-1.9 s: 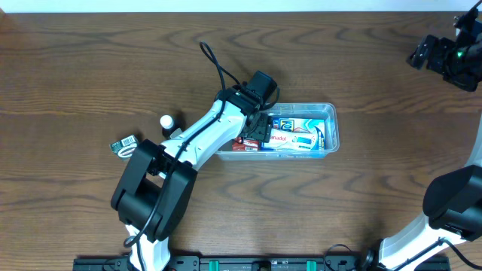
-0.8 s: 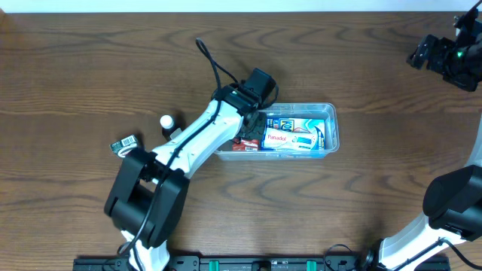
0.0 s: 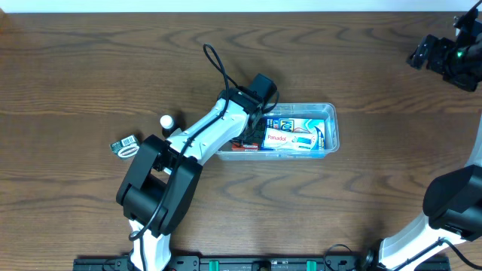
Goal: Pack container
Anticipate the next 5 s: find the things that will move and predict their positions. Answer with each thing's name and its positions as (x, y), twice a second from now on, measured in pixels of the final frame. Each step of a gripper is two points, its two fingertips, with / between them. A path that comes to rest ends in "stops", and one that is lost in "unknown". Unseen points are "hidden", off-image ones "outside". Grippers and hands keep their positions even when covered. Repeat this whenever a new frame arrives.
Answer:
robot's left gripper: (248, 138)/(248, 138) (248, 132)/(252, 133) (225, 120)/(262, 128) (134, 122)/(175, 113) (109, 143)/(149, 131) (104, 154)/(142, 140) (115, 166)/(150, 153) (115, 152)/(149, 139) (117, 154)/(149, 141) (114, 145)/(147, 132) (112, 136)/(145, 124)

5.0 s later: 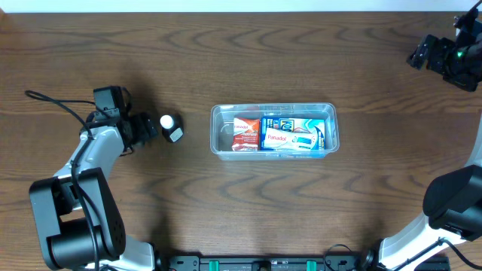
small green box with white ring: hidden hidden hidden hidden hidden (124, 96) (167, 93) (240, 105) hidden hidden hidden
robot's left gripper: (112, 136)/(145, 124) (110, 129)/(145, 121) (110, 124)/(145, 123) (113, 127)/(146, 126) (118, 128)/(142, 127) (104, 108)/(128, 102) (166, 95)/(189, 95) (237, 105)/(259, 112) (243, 115)/(264, 121) (244, 122)/(265, 127) (239, 129)/(260, 134)

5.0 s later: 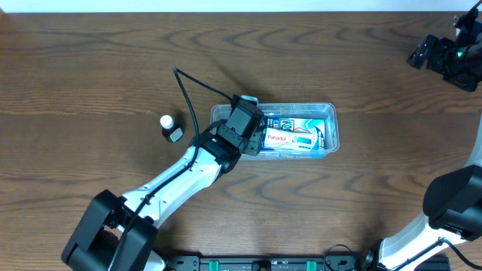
dark bottle with white cap: (172, 128) (172, 128) (172, 128) (172, 128) (172, 128) (172, 128) hidden hidden (178, 132) (178, 135) (193, 119)
robot's left gripper: (239, 129)/(260, 134) (241, 126)/(262, 131) (240, 126)/(265, 132) (239, 125)/(266, 132) (191, 90)/(228, 95) (143, 110)/(183, 111) (152, 120)/(189, 123) (163, 120)/(181, 122) (174, 122)/(184, 121) (174, 127)/(183, 126) (180, 103)/(190, 102)

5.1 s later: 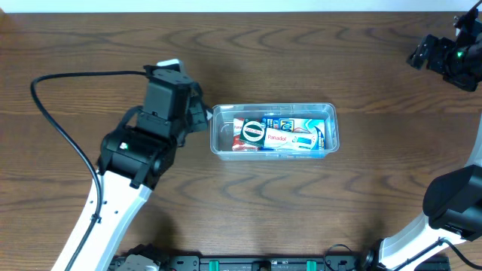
dark bottle with white cap: (199, 111) hidden hidden hidden hidden hidden hidden hidden hidden (233, 139) (233, 139)
robot's left gripper: (188, 101)/(198, 100) (213, 110)/(222, 109) (222, 110)/(231, 109) (223, 112)/(232, 110) (223, 118)/(231, 117) (221, 116)/(229, 114) (218, 115)/(226, 111) (218, 114)/(225, 110) (213, 118)/(227, 110) (212, 116)/(230, 108) (214, 109)/(235, 108)

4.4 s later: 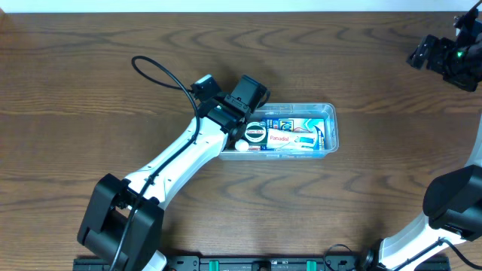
robot's left gripper: (212, 118)/(229, 108) (213, 108)/(233, 103) (172, 132)/(216, 143) (99, 179)/(155, 196) (93, 196)/(148, 210) (101, 159)/(155, 163) (128, 146)/(175, 154) (120, 152)/(159, 147) (122, 157)/(161, 150) (130, 153)/(172, 154) (130, 153)/(172, 154)

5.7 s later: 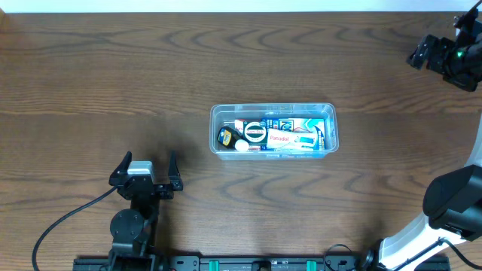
robot's right gripper: (410, 59)/(444, 75) (408, 55)/(444, 71) (361, 52)/(409, 49) (388, 132)/(445, 118) (365, 124)/(416, 110) (346, 147)/(388, 136) (346, 150)/(384, 145) (345, 153)/(383, 150) (346, 153)/(386, 149) stops

